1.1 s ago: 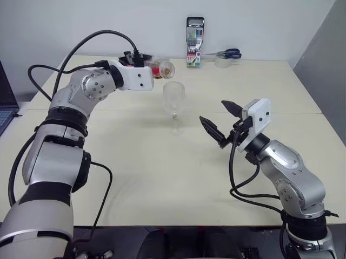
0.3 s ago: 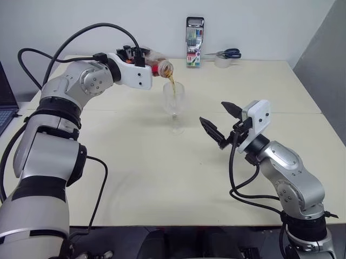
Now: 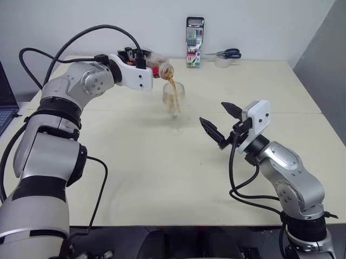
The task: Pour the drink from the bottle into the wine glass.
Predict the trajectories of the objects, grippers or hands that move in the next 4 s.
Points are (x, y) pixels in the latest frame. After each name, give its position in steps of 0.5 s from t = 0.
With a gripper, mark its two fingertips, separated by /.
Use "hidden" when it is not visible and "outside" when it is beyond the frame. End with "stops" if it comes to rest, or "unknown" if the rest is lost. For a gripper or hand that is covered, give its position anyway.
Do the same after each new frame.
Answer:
clear drink bottle with red label: (145, 62) (144, 62) (142, 59) (142, 55) (143, 53) (140, 59) (128, 77) (117, 95) (112, 102)
left gripper: (151, 52)/(143, 70) (149, 52)/(142, 70) (148, 51)/(140, 67) (148, 46)/(140, 63) (148, 43)/(141, 61) (143, 51)/(140, 66) (127, 73)/(132, 81) (110, 96)/(123, 96) (103, 105)/(120, 102)
right gripper: (200, 118)/(221, 103) (196, 119)/(218, 104) (195, 118)/(217, 102) (196, 115)/(217, 100) (196, 115)/(218, 99) (196, 120)/(216, 103) (194, 132)/(212, 111) (192, 143)/(208, 120) (191, 148)/(206, 124)

